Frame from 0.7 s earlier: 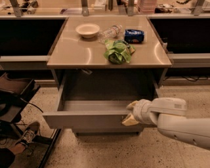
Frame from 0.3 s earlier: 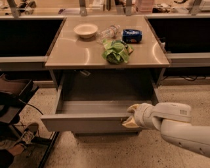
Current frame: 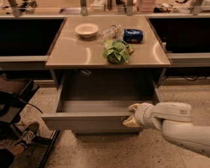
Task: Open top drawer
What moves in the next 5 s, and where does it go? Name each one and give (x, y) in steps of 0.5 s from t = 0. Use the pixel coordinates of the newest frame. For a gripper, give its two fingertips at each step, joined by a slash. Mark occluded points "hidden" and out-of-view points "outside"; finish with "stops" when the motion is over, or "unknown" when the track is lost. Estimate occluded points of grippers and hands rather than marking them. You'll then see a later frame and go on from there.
grey drawer: (106, 96) (106, 97) (106, 98) (107, 99) (107, 100) (107, 102) (107, 102) (107, 102) (107, 103) (107, 104) (107, 105)
white robot gripper: (128, 109)/(123, 123) (128, 111)/(124, 125) (129, 112)/(125, 125) (131, 113)/(126, 126) (132, 115)/(127, 127) (134, 117)/(129, 128) (134, 118)/(130, 129) (135, 118)/(131, 129) (135, 119)/(131, 130) (136, 120)/(132, 131) (137, 122)/(134, 133)

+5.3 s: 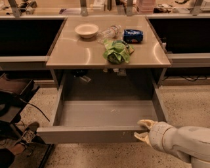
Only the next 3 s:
white robot gripper: (137, 123)/(134, 134) (138, 124)/(135, 135) (138, 126)/(135, 136) (139, 127)/(136, 138) stops

